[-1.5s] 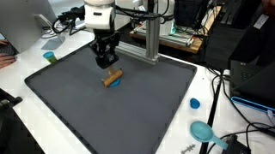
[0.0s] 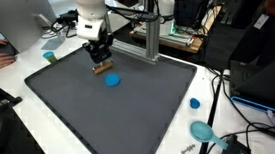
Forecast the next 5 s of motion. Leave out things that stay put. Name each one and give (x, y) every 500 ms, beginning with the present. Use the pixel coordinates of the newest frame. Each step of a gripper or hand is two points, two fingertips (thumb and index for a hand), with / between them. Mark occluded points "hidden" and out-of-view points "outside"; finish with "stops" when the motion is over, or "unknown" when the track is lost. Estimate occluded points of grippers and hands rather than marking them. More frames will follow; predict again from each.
wooden dough roller: (103, 65) (115, 59) (127, 52) (136, 47) (131, 49) (125, 47) (122, 45) (116, 41) (119, 35) (126, 33) (128, 28)
hand on the left: (6, 40)/(7, 44) (6, 40)/(7, 44) (6, 41)/(7, 44) (6, 41)/(7, 44) (6, 40)/(7, 44) (6, 41)/(6, 44) (6, 41)/(4, 45) (3, 43)/(4, 46) stops
gripper: (98, 57)/(106, 53) (95, 56)/(104, 53) (105, 35)/(116, 32) (128, 19)/(138, 15) (122, 21)/(133, 19) (117, 18)/(129, 18) (115, 17)/(127, 18) (109, 14)/(120, 16) (112, 9)/(121, 11) (122, 9)/(130, 11) (123, 1)/(130, 2)

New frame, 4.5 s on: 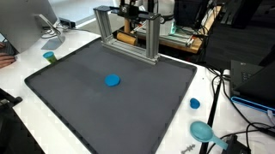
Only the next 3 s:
wooden dough roller: (127, 33) (128, 28) (133, 29) (135, 29) stops
gripper: (123, 8)/(130, 10) (123, 1)/(131, 3) (128, 4)/(136, 6) (131, 5)/(138, 7) (132, 5)/(139, 6) (130, 3)/(140, 5) outside

